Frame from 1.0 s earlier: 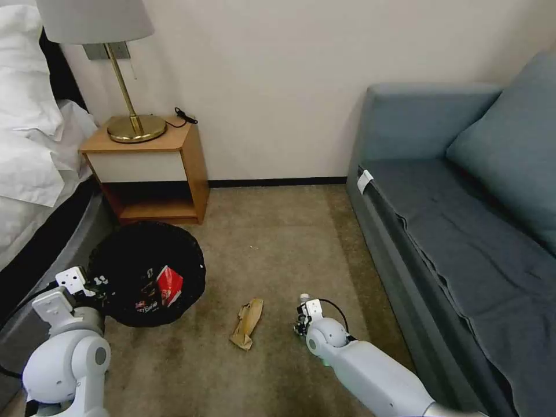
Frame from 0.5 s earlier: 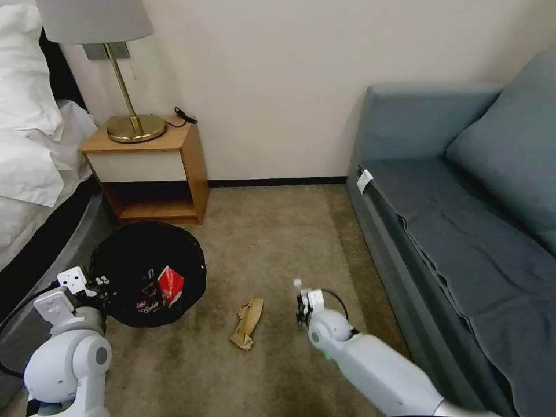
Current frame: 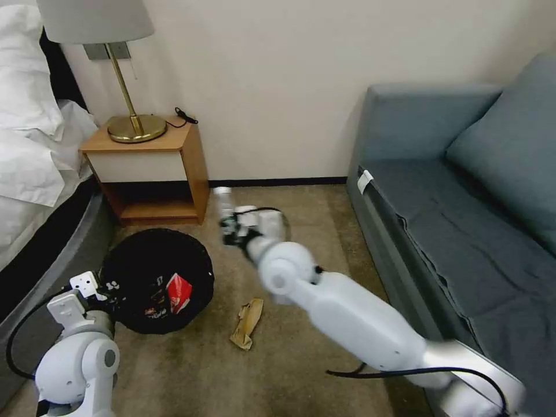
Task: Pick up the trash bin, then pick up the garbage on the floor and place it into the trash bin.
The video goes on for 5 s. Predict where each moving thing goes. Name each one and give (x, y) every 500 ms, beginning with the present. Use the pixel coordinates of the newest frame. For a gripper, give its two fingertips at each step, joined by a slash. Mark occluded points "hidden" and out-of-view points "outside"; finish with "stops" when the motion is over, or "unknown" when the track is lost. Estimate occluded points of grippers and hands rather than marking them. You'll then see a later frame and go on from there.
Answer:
clear plastic bottle with white cap: (227, 216) (187, 245) (161, 274) (157, 298) stops
crumpled brown paper: (247, 324) (247, 324) (247, 324) (247, 324) (247, 324) (247, 324) (247, 324) (247, 324) (248, 322) (246, 317) (233, 251)
robot's right gripper: (225, 225)/(219, 226) (177, 267)/(165, 271) (185, 268)/(153, 281) (243, 218)/(207, 225) (273, 267)/(243, 275) (269, 306)/(242, 318) (262, 318)/(236, 333) (259, 320)/(237, 333) (254, 323)/(245, 328) (252, 319)/(251, 319) (251, 269)/(251, 269)

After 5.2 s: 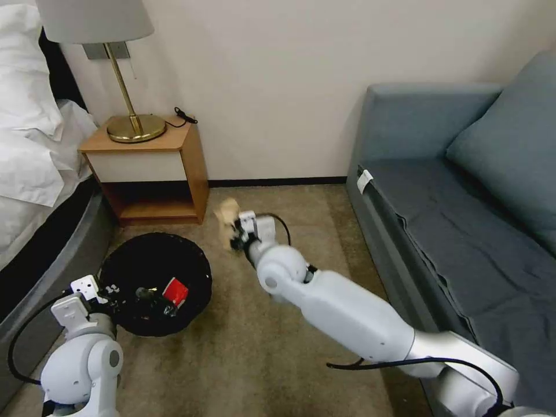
trash bin with black liner: (155, 284) (162, 283) (162, 283) (170, 292) (176, 309) stops
clear plastic bottle with white cap: (155, 301) (163, 302) (164, 302) (176, 311) (181, 328) stops
crumpled brown paper: (228, 224) (162, 244) (169, 284) (185, 296) (188, 311) stops
red carton: (175, 292) (183, 293) hidden (196, 297) (201, 308) stops
robot's left gripper: (107, 284)/(109, 283) (117, 284)/(118, 283) (117, 283)/(119, 283) (129, 295)/(130, 294) (134, 315)/(135, 314) (118, 317)/(131, 309) (108, 270)/(145, 261) (114, 253)/(159, 249) (118, 252)/(165, 251) (127, 261)/(173, 259) (122, 263)/(169, 261)
robot's right gripper: (238, 233)/(238, 233) (173, 249)/(173, 249) (181, 269)/(168, 274) (201, 234)/(167, 244) (224, 224)/(184, 233) (231, 227)/(192, 236) (251, 200)/(213, 205) (384, 161)/(335, 168) (430, 209)/(377, 208) (437, 221)/(382, 216) (431, 228)/(377, 223)

